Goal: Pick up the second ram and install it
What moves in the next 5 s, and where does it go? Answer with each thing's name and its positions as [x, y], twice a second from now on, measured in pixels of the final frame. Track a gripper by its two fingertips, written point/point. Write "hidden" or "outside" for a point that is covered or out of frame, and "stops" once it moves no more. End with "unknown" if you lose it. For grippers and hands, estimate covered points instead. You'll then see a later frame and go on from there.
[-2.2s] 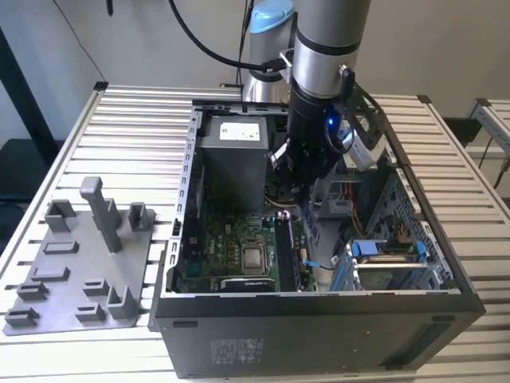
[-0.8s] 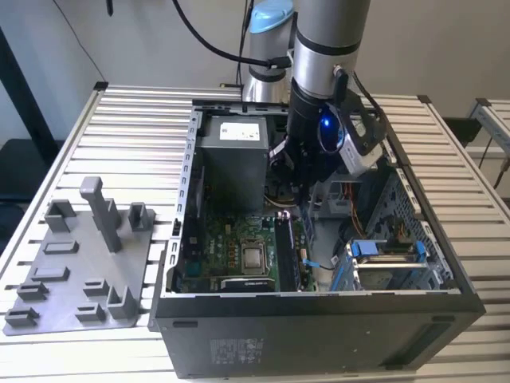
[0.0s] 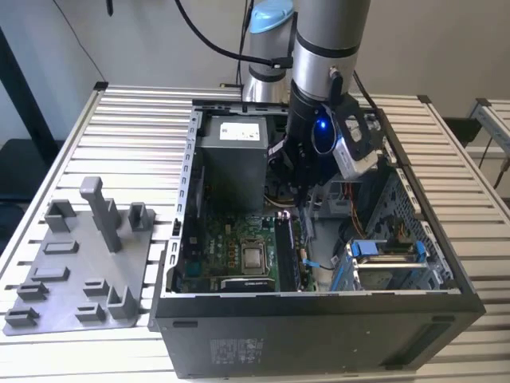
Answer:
RAM stick: [304, 223] [302, 225] [301, 227] [299, 230] [295, 234] [292, 237] [289, 240] [287, 243] [286, 246] [285, 248] [283, 250]
black two-finger gripper: [300, 210]/[304, 209] [299, 212]/[303, 211] [298, 214]/[303, 213] [296, 216]/[300, 215] [292, 220]/[297, 219] [289, 223]/[294, 223] [286, 227]/[291, 227] [284, 231]/[289, 230] [283, 234]/[288, 233] [281, 237]/[286, 236] [280, 240]/[285, 239]

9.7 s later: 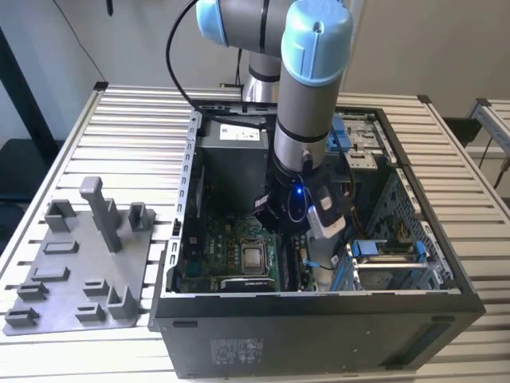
black two-finger gripper: [282, 248]/[287, 247] [283, 249]/[287, 248] [283, 250]/[288, 249] [283, 251]/[288, 251] [281, 252]/[289, 251] [278, 251]/[292, 251] [279, 247]/[293, 246] [279, 242]/[294, 241] [281, 239]/[293, 238] [285, 239]/[288, 239] [285, 239]/[288, 239]

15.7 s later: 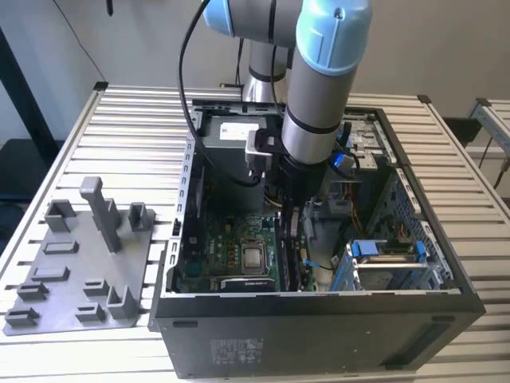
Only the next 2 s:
black two-finger gripper: [292, 247]/[292, 244] [292, 247]/[292, 244] [292, 247]/[292, 245] [293, 241]/[293, 239] [295, 232]/[295, 229]

